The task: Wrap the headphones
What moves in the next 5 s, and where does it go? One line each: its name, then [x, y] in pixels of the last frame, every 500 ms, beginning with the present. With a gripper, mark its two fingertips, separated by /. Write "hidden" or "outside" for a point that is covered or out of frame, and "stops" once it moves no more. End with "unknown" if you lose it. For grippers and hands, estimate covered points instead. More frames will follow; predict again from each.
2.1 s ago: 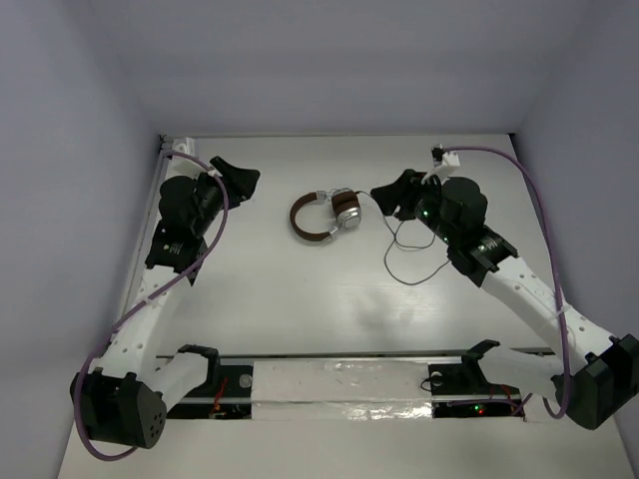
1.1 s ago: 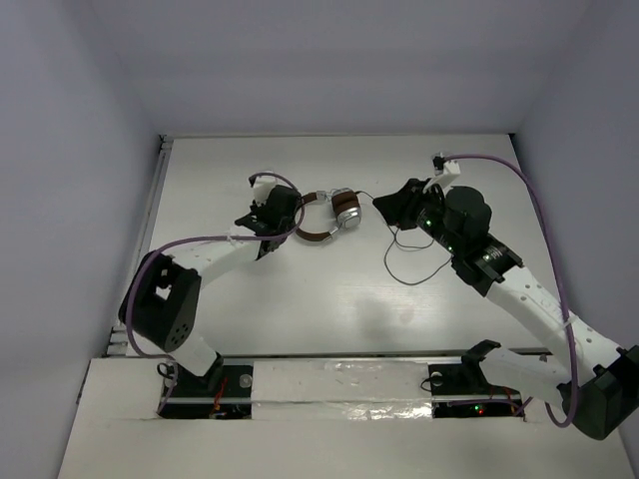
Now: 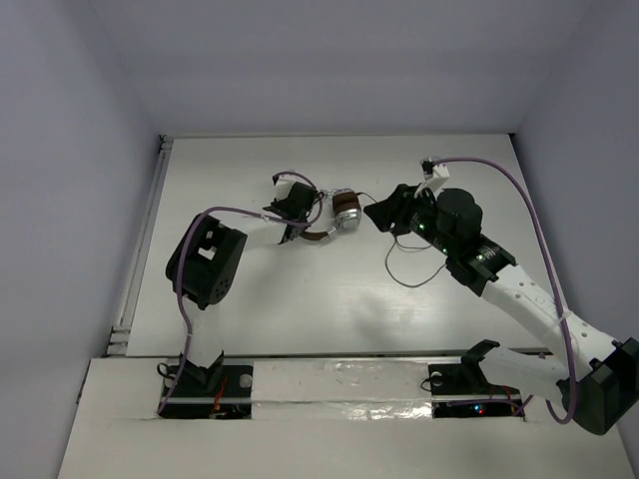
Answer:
brown and silver wired headphones: [326, 214] [325, 212] [321, 192] [311, 150] [302, 119] [305, 95] [295, 75] [295, 94] [307, 134] [322, 170] [332, 198]
robot's left gripper: [290, 223]/[295, 222] [281, 220]/[292, 218] [288, 217]/[291, 216] [247, 126]/[250, 126] [262, 108]/[265, 108] [263, 85]/[266, 85] [252, 67]/[255, 66] [239, 96]/[242, 95] [261, 163]/[263, 161] [293, 178]/[296, 176] [291, 199]/[294, 198]
robot's right gripper: [364, 208]/[374, 207] [366, 207]/[369, 207] [368, 206]/[368, 206] [361, 196]/[371, 194] [342, 194]/[360, 188] [336, 204]/[349, 199] [342, 221]/[352, 218] [351, 230]/[351, 230] [346, 228]/[346, 228] [300, 251]/[300, 251] [309, 233]/[309, 233]

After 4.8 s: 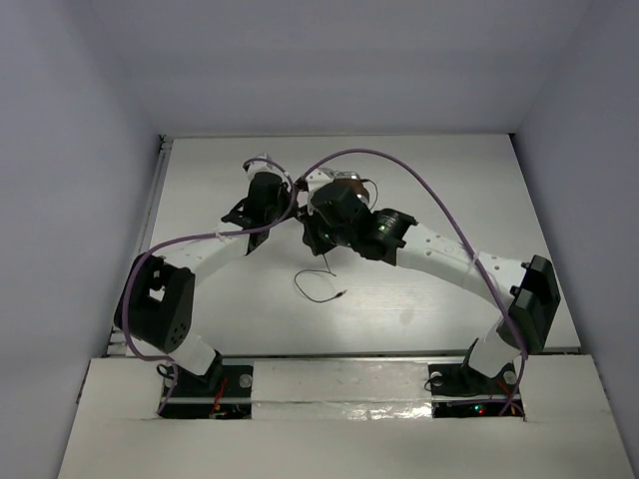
brown and silver wired headphones: [332, 195] [333, 205] [339, 219] [344, 220] [351, 209] [348, 198] [343, 176] [338, 154] [332, 132] [321, 116] [308, 115]
robot's left gripper: [293, 203]/[296, 202] [296, 206]/[299, 205] [299, 215]/[302, 215] [306, 214]/[309, 214] [319, 196]/[322, 196] [317, 185]/[320, 186] [309, 166]/[311, 166] [307, 143]/[309, 143] [297, 124]/[300, 123] [282, 109]/[284, 109] [263, 112]/[266, 110]
robot's right gripper: [304, 239]/[304, 239] [330, 201]/[330, 201] [363, 183]/[363, 183] [390, 174]/[394, 173] [409, 163]/[412, 163] [385, 181]/[386, 181] [344, 194]/[346, 193] [321, 209]/[325, 207] [306, 232]/[311, 229] [316, 252]/[320, 251] [317, 270]/[317, 270]

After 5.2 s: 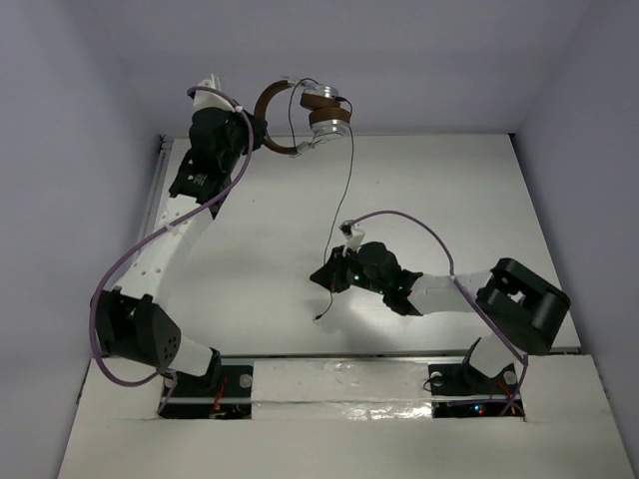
brown and silver wired headphones: [304, 117] [313, 154] [325, 191] [336, 228] [347, 220] [354, 196] [362, 230] [360, 259] [352, 267] [353, 273] [347, 272]
robot's left gripper: [262, 122]/[264, 121] [263, 150]/[266, 148] [292, 201]/[295, 200] [301, 222]/[304, 222] [305, 212]/[308, 211] [323, 197]/[325, 197] [333, 231]/[335, 231] [333, 247]/[335, 247] [323, 247]/[325, 248] [332, 248]/[334, 249] [332, 237]/[333, 239]
robot's right gripper: [309, 278]/[309, 278] [285, 322]/[285, 322] [280, 293]/[280, 293] [315, 240]/[315, 240] [329, 260]/[329, 260] [291, 287]/[291, 287] [293, 260]/[293, 260] [326, 225]/[326, 225] [360, 219]/[360, 219] [395, 213]/[395, 213] [397, 210]/[397, 210]

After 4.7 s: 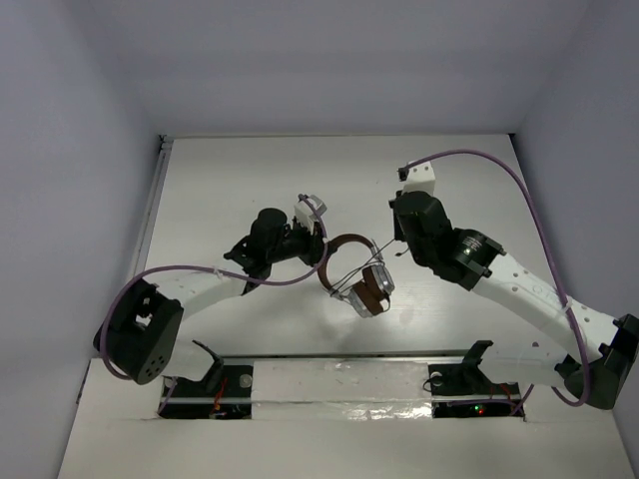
brown and silver wired headphones: [355, 274] [343, 271] [330, 242] [326, 209] [326, 185] [326, 177] [330, 181] [337, 190] [342, 200] [343, 202] [345, 205]
robot's left gripper: [335, 245]/[337, 247] [337, 238]/[337, 240] [331, 234]/[331, 233] [319, 197]/[319, 197] [297, 176]/[298, 175] [293, 178]/[295, 177] [288, 182]/[291, 181] [298, 194]/[300, 193] [304, 207]/[307, 206] [304, 208]/[306, 207] [302, 213]/[305, 212]
robot's right gripper: [404, 210]/[404, 210] [385, 208]/[385, 208] [367, 218]/[367, 218] [345, 239]/[345, 239] [325, 252]/[325, 252] [322, 254]/[322, 254] [304, 271]/[304, 271] [300, 252]/[300, 252] [315, 215]/[315, 215] [327, 201]/[327, 201] [327, 201]/[327, 201]

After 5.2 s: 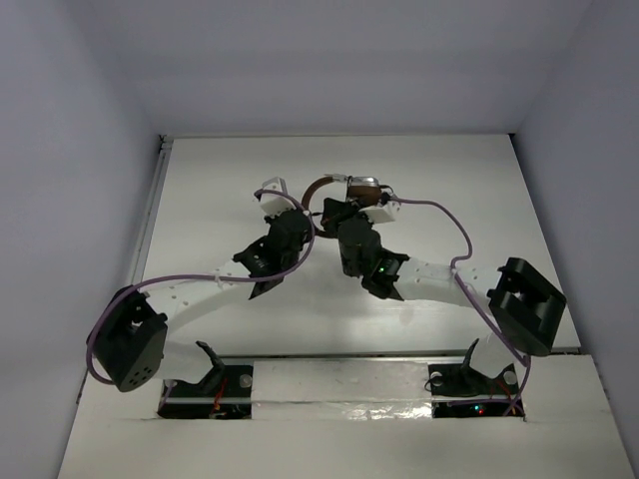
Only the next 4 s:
robot's left gripper: [306, 213]/[309, 211] [299, 212]/[302, 211] [307, 205]/[310, 204] [311, 203]/[314, 203] [314, 209]/[317, 209] [310, 204]/[313, 203] [307, 206]/[310, 206] [311, 203]/[320, 201] [289, 174]/[319, 165]
robot's right gripper: [329, 197]/[329, 197] [325, 198]/[325, 198] [327, 197]/[331, 200] [320, 198]/[332, 206] [321, 186]/[334, 194] [373, 192]/[373, 192] [416, 231]/[424, 234] [406, 241]/[428, 247] [431, 222]/[454, 230]

